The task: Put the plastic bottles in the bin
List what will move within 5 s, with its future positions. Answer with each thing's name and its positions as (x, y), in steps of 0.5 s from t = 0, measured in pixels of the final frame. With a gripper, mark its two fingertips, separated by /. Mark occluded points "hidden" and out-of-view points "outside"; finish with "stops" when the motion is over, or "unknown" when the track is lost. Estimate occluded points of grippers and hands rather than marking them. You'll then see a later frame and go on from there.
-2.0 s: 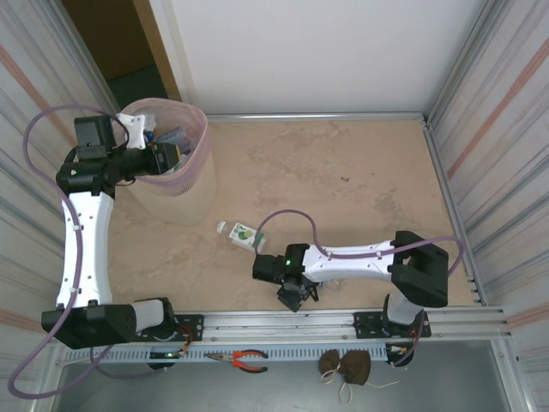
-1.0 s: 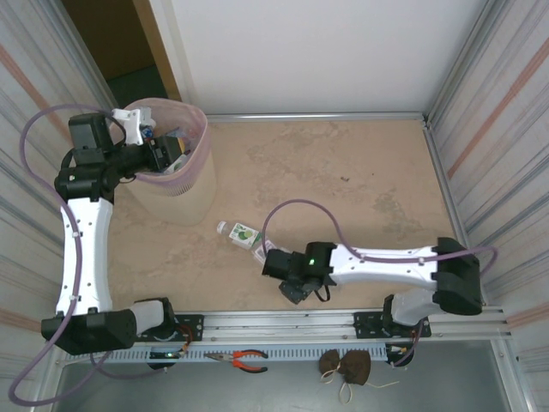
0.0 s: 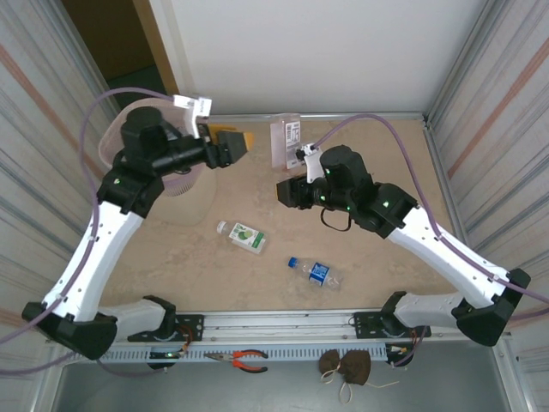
clear bottle with white label: (287, 148) (285, 148) (284, 148) (261, 137) (191, 113) (163, 111) (167, 116) (170, 120) stops
robot's left gripper: (237, 131)/(252, 138) (270, 138)/(289, 144) (275, 138)/(287, 142) (259, 129)/(269, 130) (174, 109)/(183, 105) (151, 114)/(155, 104) (158, 122)/(159, 110) (157, 127)/(157, 106) (161, 105)/(163, 88) (168, 123)/(174, 107) (164, 130)/(171, 115)
robot's right gripper: (277, 187)/(288, 183) (276, 187)/(286, 183) (276, 187)/(287, 182) (275, 188)/(296, 179) (280, 188)/(302, 179) (281, 188)/(303, 179) (284, 188)/(306, 180) (287, 187)/(309, 179) (289, 191)/(312, 183) (287, 228)/(305, 214) (291, 263)/(302, 246)

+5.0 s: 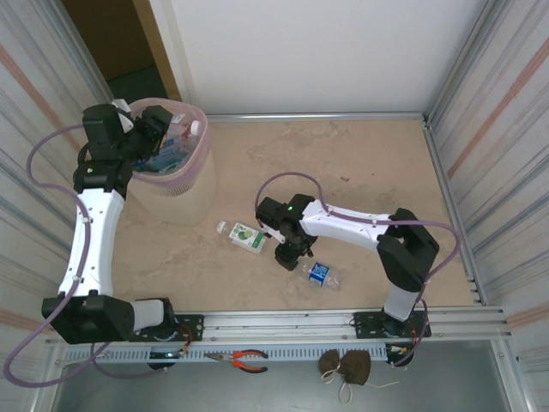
bottle with blue label: (316, 273) (316, 273) (316, 273) (312, 260) (299, 231) (294, 202) (293, 193) (292, 190) (285, 177) (221, 140) (169, 139)
robot's left gripper: (165, 130)/(171, 115) (164, 135)/(170, 119) (161, 137)/(168, 122) (160, 128)/(170, 116) (193, 121)/(204, 125) (245, 144)/(252, 162) (279, 176)/(283, 197) (289, 180)/(297, 201) (289, 182)/(295, 198) (225, 140)/(238, 145) (160, 135)/(172, 125)
robot's right gripper: (291, 262)/(302, 246) (288, 272)/(297, 257) (290, 267)/(295, 259) (285, 248)/(291, 242) (278, 207)/(285, 202) (294, 165)/(301, 162) (294, 156)/(301, 153) (293, 152)/(300, 150) (292, 151)/(301, 149) (302, 151)/(324, 145) (304, 150)/(327, 145)

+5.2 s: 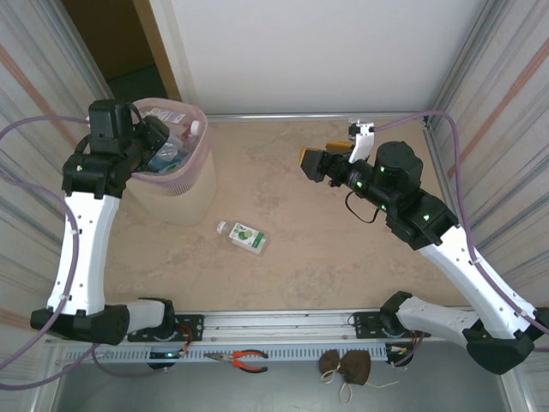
bottle with blue label: (160, 150) (153, 156) (153, 162) (153, 162) (155, 163) stops
bottle with green label: (243, 236) (243, 236) (243, 236) (243, 236) (243, 236) (243, 236) (243, 236) (243, 236) (238, 232) (237, 228) (234, 208)
robot's left gripper: (149, 141)/(160, 129) (139, 160)/(152, 142) (138, 160)/(154, 138) (145, 139)/(162, 123) (145, 151)/(160, 136) (140, 143)/(158, 126) stops
robot's right gripper: (304, 149)/(327, 145) (304, 152)/(327, 148) (306, 152)/(329, 147) (306, 152)/(329, 148) (305, 156)/(328, 152) (289, 172)/(311, 166) (261, 222)/(277, 205) (256, 246)/(268, 227) (253, 248)/(261, 231) (253, 248)/(261, 232) (252, 228)/(261, 211)

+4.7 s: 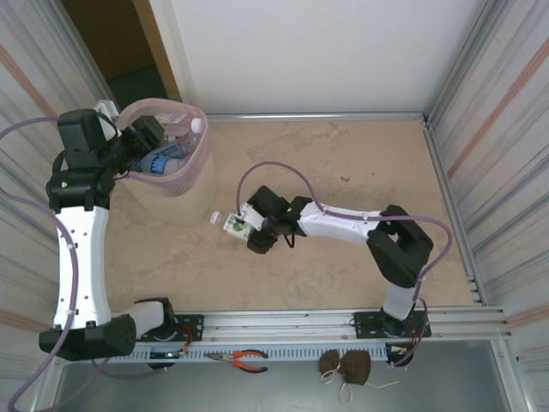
bottle with green label: (237, 226) (232, 197) (232, 174) (234, 161) (232, 154) (212, 144) (177, 135) (162, 137) stops
robot's left gripper: (141, 141)/(159, 126) (138, 139)/(156, 125) (173, 140)/(186, 130) (209, 132)/(219, 131) (213, 131)/(219, 131) (193, 116)/(204, 121) (166, 105)/(180, 116) (154, 121)/(165, 131) (158, 118)/(179, 140) (159, 114)/(183, 131) (151, 178)/(180, 181)
robot's right gripper: (253, 243)/(262, 227) (250, 219)/(260, 201) (247, 200)/(259, 181) (246, 187)/(259, 168) (247, 186)/(260, 167) (257, 184)/(275, 160) (268, 184)/(287, 160) (268, 184)/(288, 161) (270, 186)/(290, 163) (285, 180)/(307, 161) (336, 187)/(370, 179)

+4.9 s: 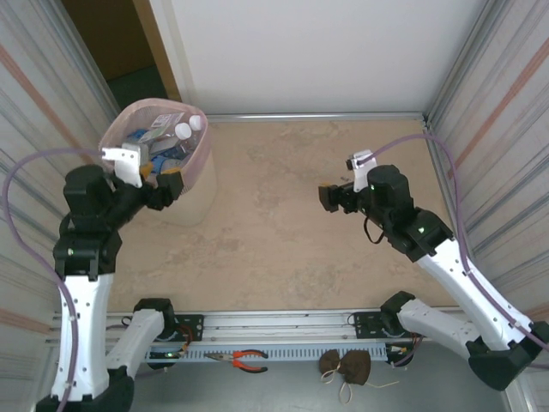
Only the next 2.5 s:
clear bottle with white label: (172, 124) (172, 120) (171, 116) (171, 112) (175, 107) (177, 104)
bottle with blue label: (157, 164) (160, 160) (164, 155) (167, 151) (170, 143) (172, 139)
bottle with green label: (166, 136) (167, 132) (167, 129) (169, 125) (172, 120) (173, 117)
bin with pink rim: (165, 163) (166, 159) (167, 156) (168, 152) (171, 145) (172, 142)
robot's left gripper: (154, 165)/(180, 170) (147, 225)/(178, 220) (158, 220)/(189, 218) (170, 197)/(198, 200) (174, 194)/(201, 198) (174, 194)/(201, 198)
robot's right gripper: (325, 185)/(358, 174) (360, 205)/(394, 204) (372, 206)/(403, 210) (367, 194)/(395, 196) stops

